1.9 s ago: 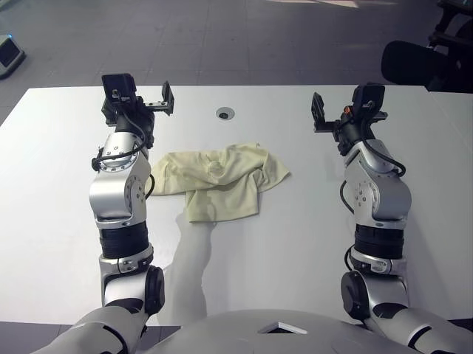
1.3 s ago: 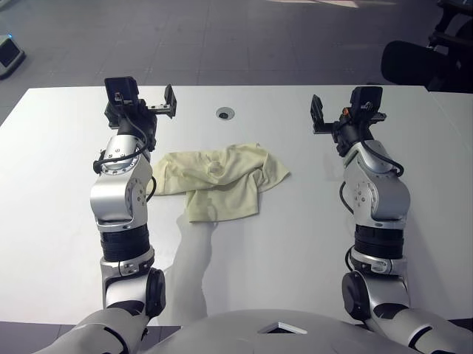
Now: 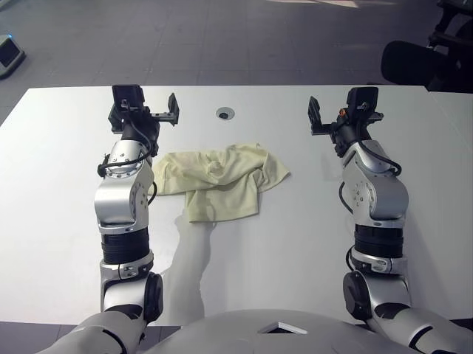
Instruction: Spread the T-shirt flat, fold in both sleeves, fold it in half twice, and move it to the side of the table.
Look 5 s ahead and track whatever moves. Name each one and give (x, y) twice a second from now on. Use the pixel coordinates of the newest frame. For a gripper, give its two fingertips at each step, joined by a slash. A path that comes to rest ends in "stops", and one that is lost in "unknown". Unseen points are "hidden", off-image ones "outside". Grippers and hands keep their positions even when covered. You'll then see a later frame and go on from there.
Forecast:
pale yellow T-shirt: (218, 179) (220, 181) (238, 204) (249, 218) (249, 218) (249, 218) (246, 218) (245, 218) (245, 218) (245, 218) (249, 188)
left gripper: (173, 94)/(122, 97) (229, 171)/(201, 146) (237, 171)/(206, 144) (236, 170)/(201, 143) (226, 168)/(190, 143) (227, 169)/(191, 144) (229, 168)/(200, 139) (231, 173)/(212, 146) (232, 182)/(222, 165) (233, 191)/(232, 184) (224, 145)/(223, 140)
right gripper: (311, 97)/(362, 92) (311, 96)/(362, 92) (280, 143)/(306, 118) (262, 182)/(267, 144) (262, 198)/(256, 167) (260, 196)/(257, 182) (263, 187)/(262, 182) (267, 181)/(266, 178) (270, 180)/(270, 177) (274, 179)/(273, 176) (287, 144)/(287, 140)

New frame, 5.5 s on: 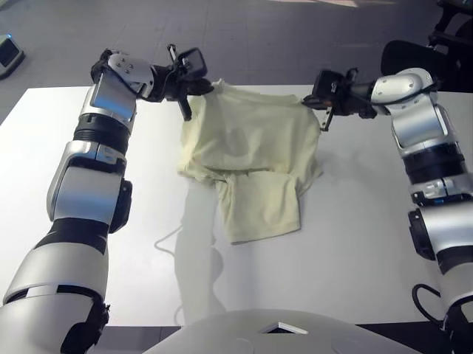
pale yellow T-shirt: (253, 153) (253, 129) (252, 107) (250, 116) (244, 87) (251, 47) (253, 82) (252, 128) (236, 202) (234, 217) (233, 219)
left gripper: (214, 89)/(211, 85) (214, 86)/(212, 81) (214, 87)/(212, 82) (213, 99)/(211, 96) (195, 7)/(193, 6) outside (219, 80)/(217, 75) (208, 140)/(207, 136) (199, 266)/(200, 260) (194, 272)/(202, 250) (208, 239)/(207, 204)
right gripper: (302, 103)/(304, 99) (302, 86)/(304, 82) (303, 72)/(304, 67) (305, 105)/(306, 101) (318, 14)/(318, 10) outside (298, 54)/(299, 49) (308, 122)/(310, 117) (303, 248)/(303, 242) (322, 219)/(322, 202) (309, 229)/(316, 198)

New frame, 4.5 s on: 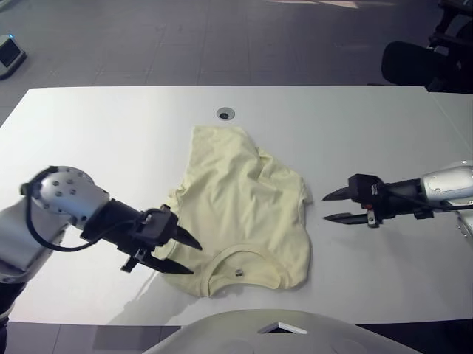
pale yellow T-shirt: (234, 218) (233, 219) (231, 218) (232, 218) (232, 218) (232, 218) (234, 217) (238, 214) (231, 214) (228, 214) (224, 215)
left gripper: (194, 273)/(202, 249) (209, 237)/(208, 201) (212, 237)/(211, 195) (215, 236)/(213, 195) (215, 236)/(213, 195) (215, 236)/(213, 195) (217, 236)/(214, 195) (220, 235)/(215, 195) stops
right gripper: (324, 218)/(323, 199) (308, 230)/(316, 198) (271, 202)/(285, 161) (265, 172)/(291, 148) (277, 187)/(301, 177) (289, 205)/(303, 201) (296, 200)/(303, 198) (301, 189)/(309, 187) (264, 186)/(273, 180) (273, 199)/(285, 183) (282, 212)/(296, 186)

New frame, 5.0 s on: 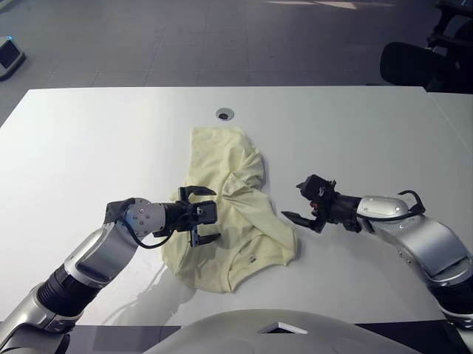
pale yellow T-shirt: (224, 215) (224, 215) (224, 215) (223, 215) (222, 217) (227, 217) (238, 218) (245, 219) (247, 218) (250, 217) (244, 223)
left gripper: (221, 235)/(217, 194) (221, 235)/(217, 194) (220, 235)/(216, 195) (218, 238)/(216, 197) (217, 240)/(215, 199) (219, 240)/(216, 199) (221, 240)/(216, 198) (221, 240)/(216, 199) (222, 240)/(217, 199) (222, 240)/(218, 199) (212, 246)/(212, 204)
right gripper: (282, 212)/(296, 186) (260, 229)/(276, 196) (257, 225)/(278, 201) (262, 219)/(281, 206) (264, 219)/(273, 215) (288, 204)/(296, 201) (320, 209)/(327, 207) (328, 205)/(338, 200) (318, 187)/(333, 177) (318, 186)/(332, 168) (309, 167)/(328, 142)

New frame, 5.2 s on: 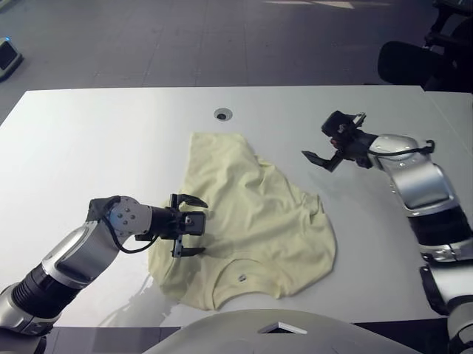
pale yellow T-shirt: (239, 227) (239, 224) (240, 221) (240, 221) (239, 223) (239, 223) (239, 223) (241, 222) (252, 217) stops
left gripper: (205, 249)/(208, 206) (203, 248)/(205, 206) (200, 247)/(203, 205) (198, 246)/(201, 204) (198, 246)/(200, 204) (213, 203)/(211, 161) (214, 212)/(214, 174) (215, 219)/(214, 181) (219, 212)/(215, 175) (230, 138)/(216, 97) (216, 142)/(205, 107)
right gripper: (302, 152)/(325, 125) (298, 153)/(316, 126) (294, 154)/(307, 127) (294, 155)/(305, 126) (298, 156)/(314, 125) (282, 150)/(298, 122) (290, 151)/(302, 123) (307, 151)/(315, 122) (322, 145)/(330, 119) (306, 130)/(328, 102) (294, 148)/(325, 117)

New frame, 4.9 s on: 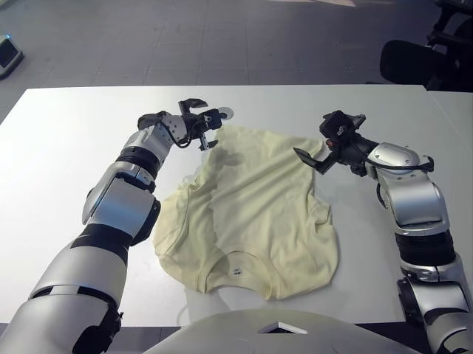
pale yellow T-shirt: (251, 215) (251, 215) (251, 215) (239, 206) (225, 193) (226, 193) (226, 193) (226, 193) (211, 189) (211, 189) (216, 190)
left gripper: (218, 141)/(208, 105) (208, 147)/(193, 114) (224, 149)/(208, 117) (191, 115)/(163, 93) (147, 72)/(103, 63) (149, 203)/(120, 207) (161, 211)/(141, 217) (148, 214)/(142, 218) (123, 191)/(121, 201) (148, 185)/(141, 202) (175, 191)/(166, 214)
right gripper: (293, 148)/(324, 117) (299, 145)/(330, 114) (295, 147)/(326, 116) (296, 147)/(331, 121) (296, 145)/(338, 126) (327, 162)/(368, 164) (327, 163)/(367, 164) (322, 164)/(362, 165) (324, 164)/(364, 165) (328, 174)/(370, 179) (325, 172)/(366, 177)

